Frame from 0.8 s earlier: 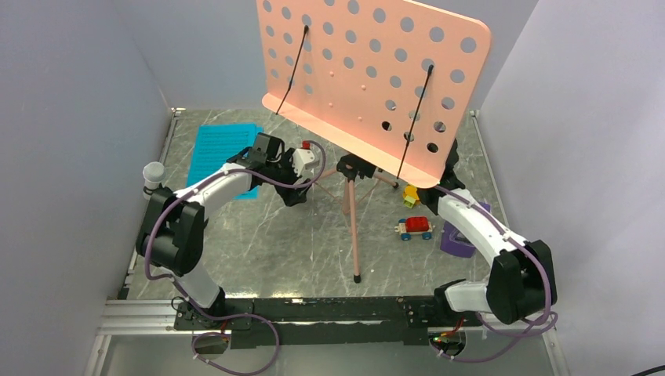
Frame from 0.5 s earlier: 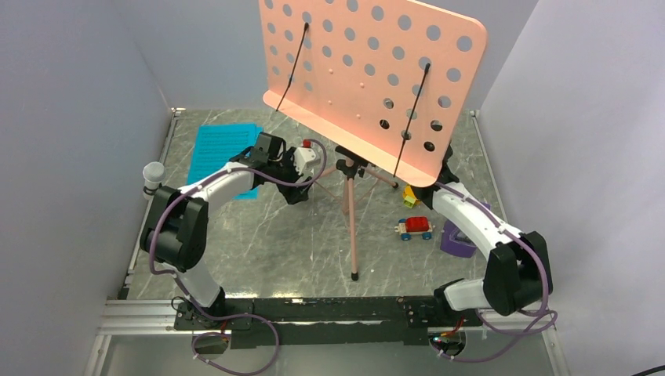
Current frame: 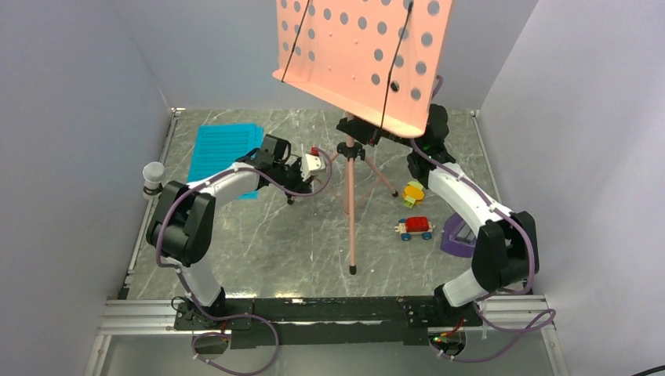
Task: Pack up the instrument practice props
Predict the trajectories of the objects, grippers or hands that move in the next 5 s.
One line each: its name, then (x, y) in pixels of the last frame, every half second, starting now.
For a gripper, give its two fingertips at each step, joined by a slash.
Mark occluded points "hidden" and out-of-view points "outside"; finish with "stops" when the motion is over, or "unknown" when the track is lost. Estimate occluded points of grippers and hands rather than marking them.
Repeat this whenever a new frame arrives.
pink perforated music stand: (361, 91) (340, 103) (325, 126) (324, 148) (331, 166) (334, 171) (336, 170) (336, 170) (337, 170) (334, 168) (332, 166)
robot's left gripper: (310, 190)/(311, 191) (285, 207)/(286, 210) (276, 250)/(277, 252) (284, 259)/(285, 259) (292, 255)/(294, 255) (296, 248)/(298, 248) (303, 250)/(305, 250) (307, 249)/(309, 249) (307, 248)/(309, 248) (310, 241)/(315, 242) (307, 214)/(316, 222)
robot's right gripper: (336, 125)/(338, 122) (317, 121)/(319, 119) (308, 148)/(311, 149) (312, 165)/(315, 167) (322, 178)/(325, 180) (326, 178)/(346, 180) (312, 199)/(336, 202) (315, 197)/(340, 199) (323, 195)/(348, 196) (321, 199)/(335, 201) (322, 199)/(335, 202)

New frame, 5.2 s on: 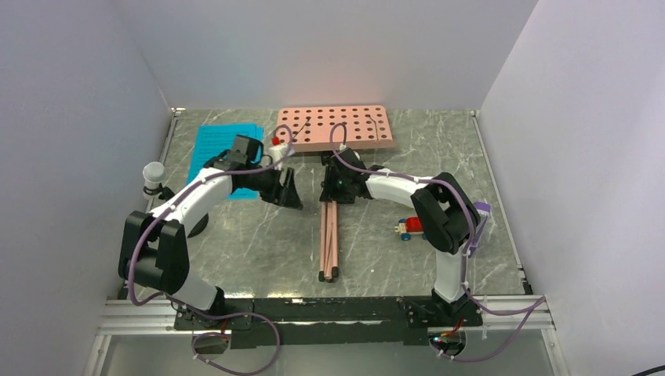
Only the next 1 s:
robot's left gripper: (291, 202)/(302, 206) (277, 162)/(292, 163) (254, 93)/(279, 102)
robot's right gripper: (322, 199)/(335, 201) (317, 199)/(341, 198) (353, 120)/(382, 113)

